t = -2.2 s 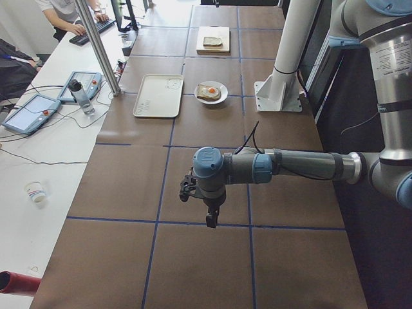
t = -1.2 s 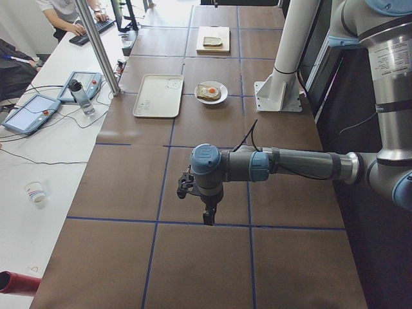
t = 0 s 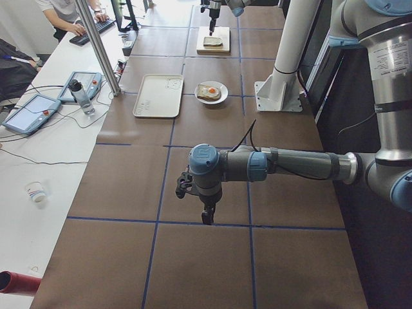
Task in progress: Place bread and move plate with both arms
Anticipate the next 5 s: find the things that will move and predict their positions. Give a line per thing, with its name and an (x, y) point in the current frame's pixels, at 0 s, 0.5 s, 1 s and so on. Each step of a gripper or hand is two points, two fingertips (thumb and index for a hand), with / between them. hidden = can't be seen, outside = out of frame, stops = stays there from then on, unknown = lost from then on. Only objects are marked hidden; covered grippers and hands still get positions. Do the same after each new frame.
plain bread slice: (212, 42) (212, 42) (212, 42) (212, 42) (213, 43) (213, 44) (211, 45) (209, 50) (209, 64) (209, 78) (208, 84)
human hand on the left: (85, 31)/(84, 34) (85, 31)/(84, 34) (85, 31)/(84, 34) (85, 31)/(84, 34) (84, 28)/(84, 31) (81, 23)/(83, 26) stops
robot's right gripper: (213, 38)/(215, 35) (216, 40)/(218, 37) (217, 41)/(218, 38) (217, 41)/(218, 40) (217, 40)/(217, 40) (218, 40)/(218, 40) (216, 39)/(216, 38) (208, 44)/(208, 44) (207, 61)/(208, 61) (214, 73)/(214, 73) (213, 80)/(213, 80)

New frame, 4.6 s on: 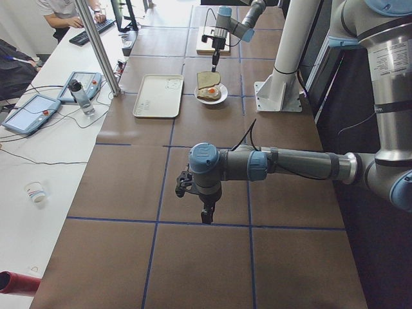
plain bread slice: (209, 80) (208, 85) (208, 89) stops
robot's left gripper: (210, 220)/(216, 198) (210, 220)/(216, 198) (210, 220)/(216, 198) (210, 220)/(216, 198) (210, 219)/(216, 198) (206, 216)/(212, 195) (182, 198)/(191, 178) (173, 180)/(182, 161) (181, 159)/(191, 141) (197, 133)/(201, 116) (210, 113)/(210, 96)
robot's right gripper: (214, 75)/(214, 75) (213, 81)/(213, 81) (214, 84)/(215, 84) (215, 85)/(215, 85) (213, 84)/(214, 83) (207, 78)/(210, 75) (196, 58)/(197, 53) (197, 30)/(195, 25) (205, 7)/(201, 2) (216, 5)/(212, 0) (218, 6)/(215, 2)

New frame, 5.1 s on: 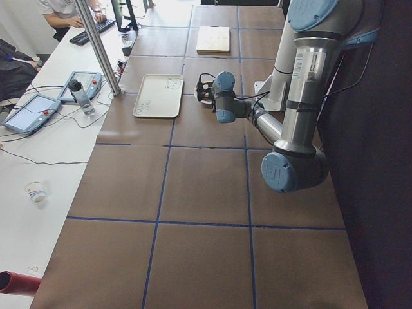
plain bread slice: (209, 89) (209, 89) (209, 89) (209, 89) (209, 89) (209, 88) (207, 86) (206, 83) (190, 83) (169, 85) (155, 86)
round white plate: (210, 93) (210, 93) (210, 93) (210, 93) (210, 93) (210, 92) (209, 90) (207, 87) (190, 89) (170, 91) (156, 93)
toast with fried egg: (209, 92) (209, 92) (209, 92) (209, 92) (209, 92) (208, 92) (206, 90) (204, 87) (187, 88) (167, 91) (152, 93)
robot's left gripper: (213, 109)/(212, 93) (215, 106)/(214, 90) (214, 107)/(214, 92) (214, 105)/(213, 95) (213, 104)/(213, 98) (213, 103)/(213, 99) (213, 100)/(213, 98) (211, 94)/(211, 93) (198, 89)/(198, 89) (173, 92)/(173, 91) (164, 98)/(163, 97)

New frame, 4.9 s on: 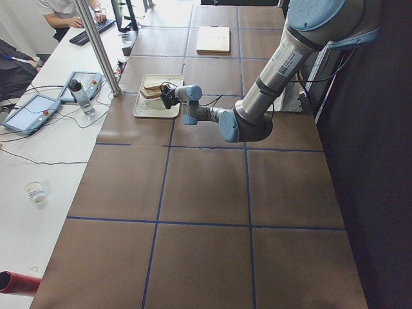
robot's left gripper: (164, 97)/(164, 96) (164, 99)/(163, 97) (171, 105)/(166, 93) (181, 106)/(178, 92) (189, 111)/(192, 98) (189, 134)/(196, 121) (186, 180)/(195, 162) (197, 219)/(203, 197) (209, 231)/(213, 207) stops

